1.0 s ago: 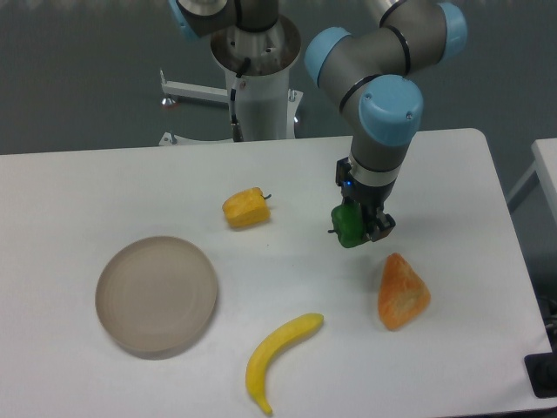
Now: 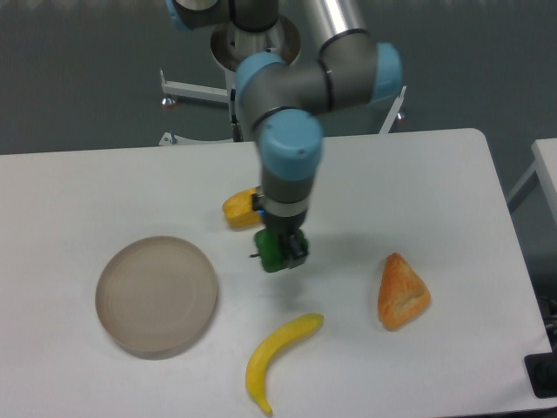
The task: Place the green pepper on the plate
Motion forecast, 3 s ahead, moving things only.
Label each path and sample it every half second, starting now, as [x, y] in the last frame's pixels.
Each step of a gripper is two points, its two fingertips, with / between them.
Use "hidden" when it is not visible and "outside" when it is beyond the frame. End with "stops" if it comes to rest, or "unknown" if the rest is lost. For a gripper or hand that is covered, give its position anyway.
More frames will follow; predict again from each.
green bell pepper: [276, 249] [211, 267] [145, 285] stops
gripper: [284, 250]/[279, 241] [191, 277]/[185, 268] [151, 294]/[130, 257] [198, 290]/[170, 255] [299, 251]/[270, 214] [375, 232]/[354, 191] [384, 232]/[361, 192]

